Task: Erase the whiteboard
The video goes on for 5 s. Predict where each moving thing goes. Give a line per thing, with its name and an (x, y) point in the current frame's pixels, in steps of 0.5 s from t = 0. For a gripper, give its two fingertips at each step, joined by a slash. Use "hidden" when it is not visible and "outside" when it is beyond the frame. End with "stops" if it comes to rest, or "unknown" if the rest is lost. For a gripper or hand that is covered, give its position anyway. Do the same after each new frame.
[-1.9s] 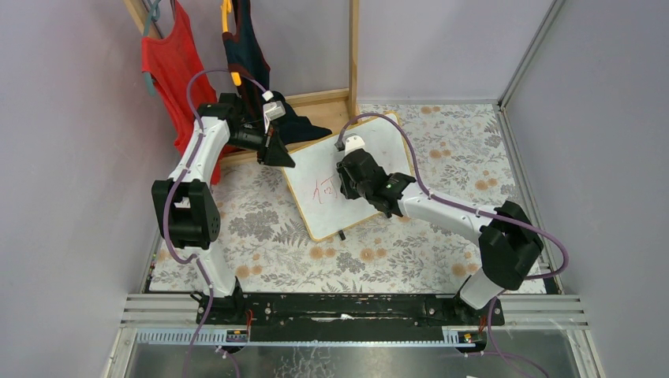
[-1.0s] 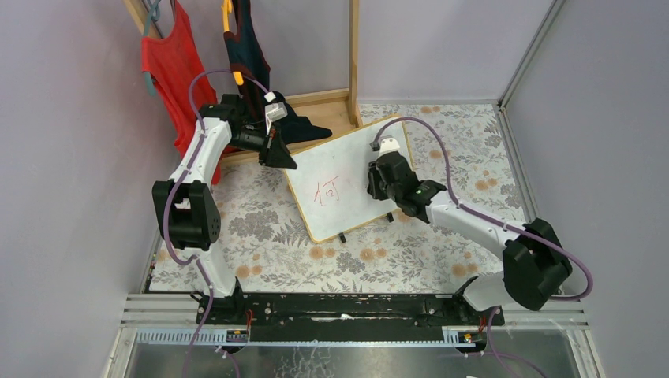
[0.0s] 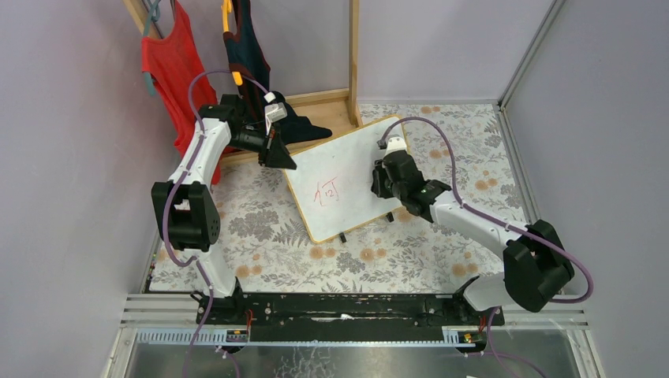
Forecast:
robot's right gripper: (376, 184)/(382, 183) (373, 183)/(379, 182) (329, 190)/(335, 187) (301, 193)/(307, 190) (340, 177)/(346, 175) (337, 184)/(343, 181) (312, 200)/(318, 197) (358, 187)/(365, 185) (342, 193)/(348, 191) (305, 206)/(311, 203) (327, 199)/(333, 196)

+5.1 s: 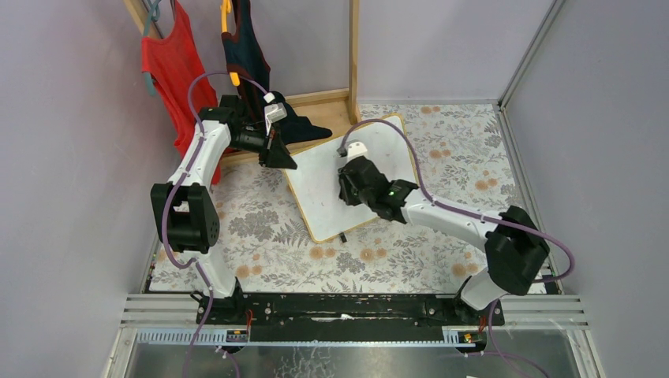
robot's right gripper: (343, 191)/(350, 189) (333, 198)/(339, 195) (320, 208)/(326, 205) (361, 189)/(367, 188) (316, 209)/(322, 206) (339, 194)/(345, 192) (397, 176)/(403, 175) (396, 179)/(402, 179) (376, 184)/(382, 183) (394, 179)/(400, 179) (428, 172)/(434, 173)

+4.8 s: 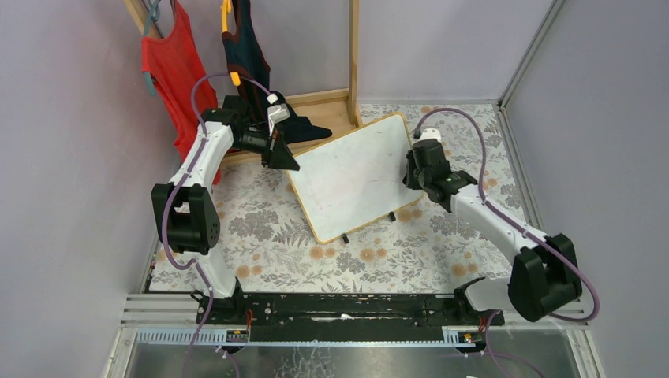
blue eraser: hidden hidden (455, 206) (453, 191) stops
robot's left gripper: (300, 167)/(300, 168) (300, 167)/(300, 168) (300, 167)/(300, 168) (300, 167)/(300, 168) (300, 167)/(301, 168) (301, 167)/(301, 168) (302, 166)/(303, 170) (296, 160)/(300, 170) (290, 159)/(296, 172) (276, 164)/(286, 177) (247, 164)/(264, 170)
robot's right gripper: (409, 176)/(415, 176) (443, 183)/(449, 185) (454, 206)/(459, 209) (451, 189)/(457, 191) (448, 184)/(458, 189) (451, 178)/(462, 183) (450, 180)/(460, 185) (449, 182)/(459, 186) (449, 182)/(460, 186) (449, 182)/(460, 187) (457, 187)/(468, 192)

